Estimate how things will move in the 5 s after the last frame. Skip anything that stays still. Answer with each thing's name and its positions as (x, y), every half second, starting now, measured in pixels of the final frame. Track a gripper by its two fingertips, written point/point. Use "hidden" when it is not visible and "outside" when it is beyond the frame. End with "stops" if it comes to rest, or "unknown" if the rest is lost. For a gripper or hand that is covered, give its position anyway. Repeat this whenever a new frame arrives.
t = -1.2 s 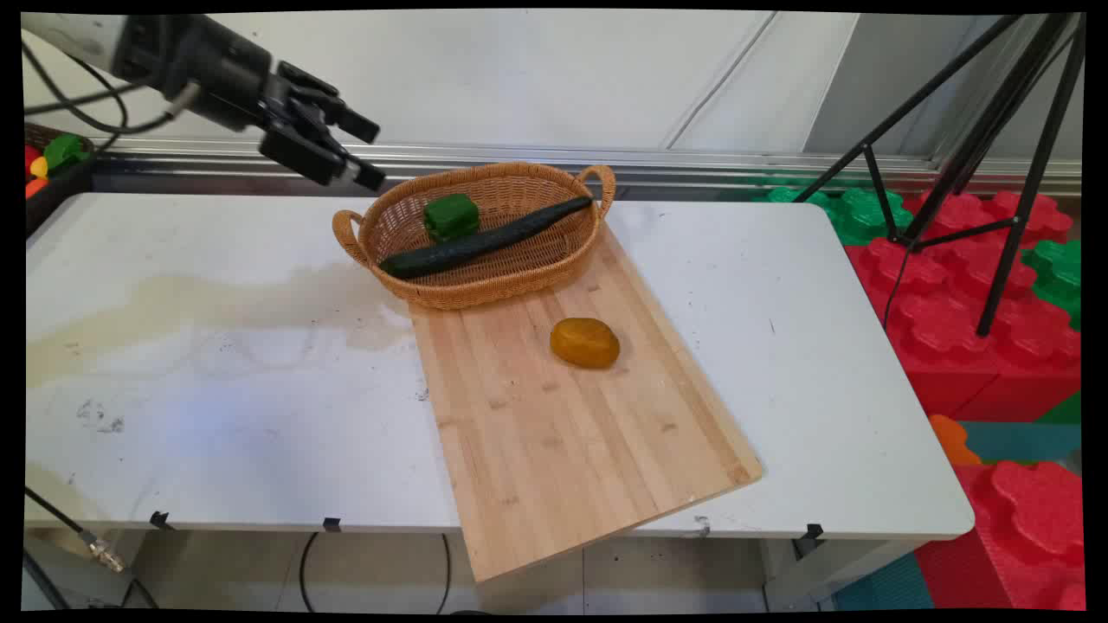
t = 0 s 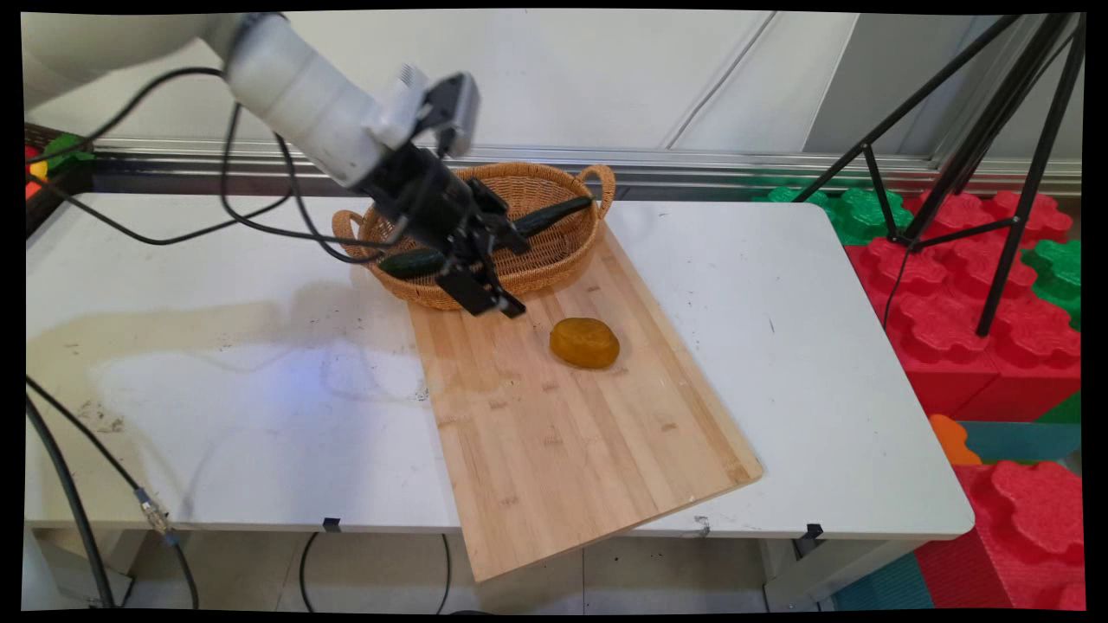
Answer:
yellow-brown potato: (585, 343) (585, 343) (585, 343) (585, 343) (586, 343) (584, 333) (578, 311) (572, 289) (549, 236) (520, 170) (500, 151)
black robot gripper: (521, 311)/(526, 247) (556, 343)/(561, 282) (572, 362)/(579, 304) (580, 370)/(588, 314) (585, 369)/(590, 320) (586, 356)/(587, 314) (580, 335)/(579, 292) (573, 315)/(572, 270) (553, 262)/(549, 221) (525, 196)/(520, 161) (509, 171)/(504, 142)

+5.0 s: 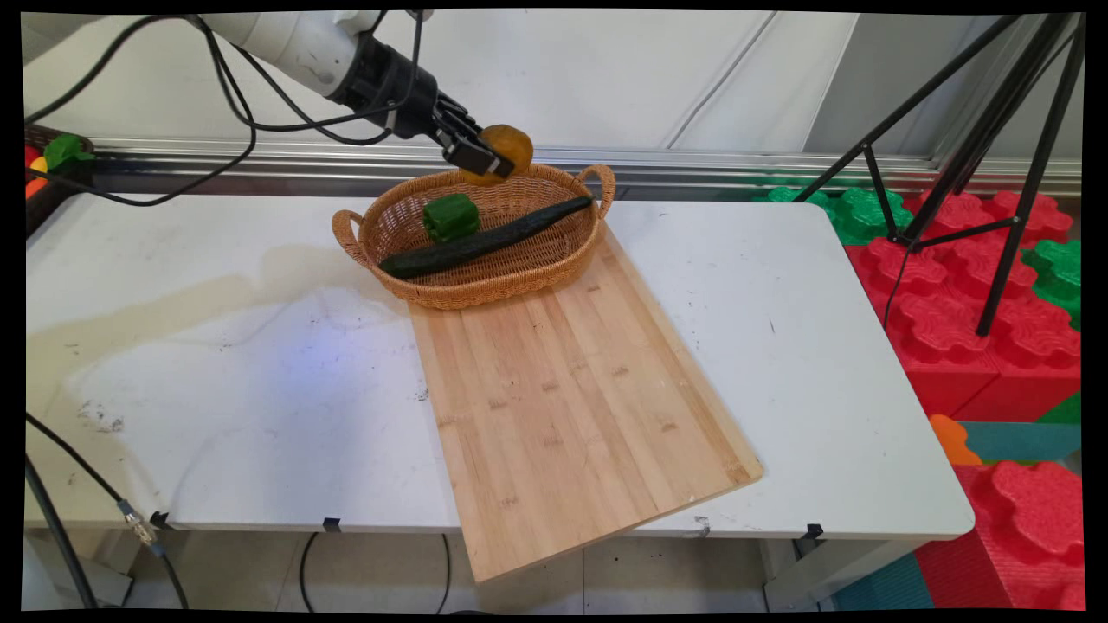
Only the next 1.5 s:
yellow-brown potato: (500, 151) (504, 164) (507, 178) (509, 187)
black robot gripper: (509, 171)/(504, 142) (514, 183)/(508, 156) (519, 195)/(513, 169) (523, 202)/(516, 178)

